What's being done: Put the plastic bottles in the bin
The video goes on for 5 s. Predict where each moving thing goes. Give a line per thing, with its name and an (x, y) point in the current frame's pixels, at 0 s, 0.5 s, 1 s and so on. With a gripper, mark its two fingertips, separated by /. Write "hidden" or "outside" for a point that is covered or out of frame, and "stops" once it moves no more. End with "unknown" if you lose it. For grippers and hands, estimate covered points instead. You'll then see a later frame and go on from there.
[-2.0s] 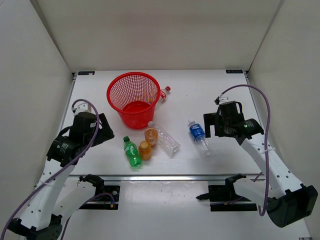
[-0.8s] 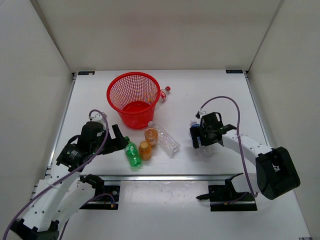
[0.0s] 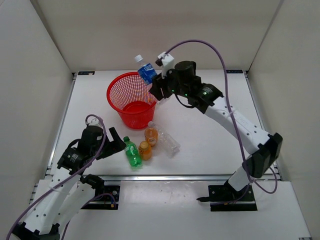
blue-label water bottle: (151, 80) (134, 86) (134, 95) (133, 101) stops
green soda bottle: (132, 152) (132, 152) (132, 152) (131, 153) (125, 146) (119, 118) (125, 105) (129, 109) stops
clear unlabeled bottle: (165, 139) (165, 139) (165, 139) (165, 139) (165, 139) (165, 139) (165, 139) (164, 138) (168, 136) (172, 119) (168, 84)
robot's left gripper: (110, 150)/(125, 145) (112, 154)/(126, 146) (115, 154)/(128, 146) (120, 153)/(133, 145) (121, 156)/(130, 150) (115, 104)/(126, 99) (117, 93)/(133, 86) (108, 120)/(124, 114) (107, 152)/(123, 145) (108, 151)/(124, 144) (111, 148)/(127, 142)
robot's right gripper: (151, 90)/(159, 84) (131, 94)/(140, 86) (139, 99)/(152, 86) (195, 108)/(214, 104) (207, 115)/(226, 113) (199, 132)/(216, 128) (190, 137)/(206, 131) (171, 146)/(182, 133) (165, 145)/(173, 135) (181, 138)/(189, 133) (163, 91)/(171, 83)

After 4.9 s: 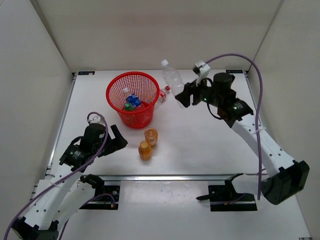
clear unlabeled bottle: (174, 83) (127, 84) (131, 97) (133, 100) stops
orange juice bottle with orange cap: (145, 151) (145, 151) (145, 151) (145, 150) (146, 147) (144, 142) (137, 93) (139, 99) (138, 104) stops
pale orange juice bottle: (151, 136) (151, 136) (151, 136) (151, 136) (151, 136) (152, 136) (152, 136) (152, 136) (152, 136) (152, 136) (154, 120)
robot's left gripper: (111, 148)/(126, 142) (115, 155)/(130, 150) (121, 150)/(136, 149) (137, 156)/(151, 163) (138, 151)/(153, 157) (138, 149)/(150, 153) (130, 92)/(144, 92) (127, 94)/(144, 91) (104, 108)/(122, 104) (94, 130)/(112, 124) (95, 136)/(113, 129)
robot's right gripper: (175, 96)/(184, 90) (132, 93)/(138, 85) (132, 97)/(143, 84) (165, 101)/(179, 92) (186, 107)/(201, 101) (193, 112)/(209, 107) (187, 130)/(202, 123) (177, 139)/(190, 129) (160, 146)/(169, 132) (147, 141)/(153, 131) (158, 122)/(166, 114)

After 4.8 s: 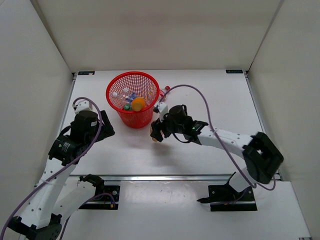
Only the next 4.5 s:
pale orange juice bottle: (156, 132) (150, 98) (146, 92) (145, 98) stops
red-label cola bottle: (161, 98) (161, 98) (161, 98) (161, 98) (161, 98) (161, 97) (162, 94) (159, 71) (150, 70) (142, 91)
robot's left gripper: (93, 133)/(111, 127) (100, 139)/(117, 133) (100, 135)/(116, 128) (95, 131)/(111, 123) (91, 132)/(107, 124) (87, 133)/(104, 125) (87, 134)/(104, 126) (92, 132)/(109, 125) (95, 132)/(112, 125) (97, 133)/(113, 126)
robot's right gripper: (152, 134)/(159, 125) (157, 87)/(166, 79) (136, 88)/(148, 77) (169, 64)/(186, 62) (162, 79)/(178, 83) (155, 87)/(170, 93) (160, 91)/(168, 94) (169, 64)/(181, 66) (129, 72)/(138, 65) (132, 87)/(145, 76)

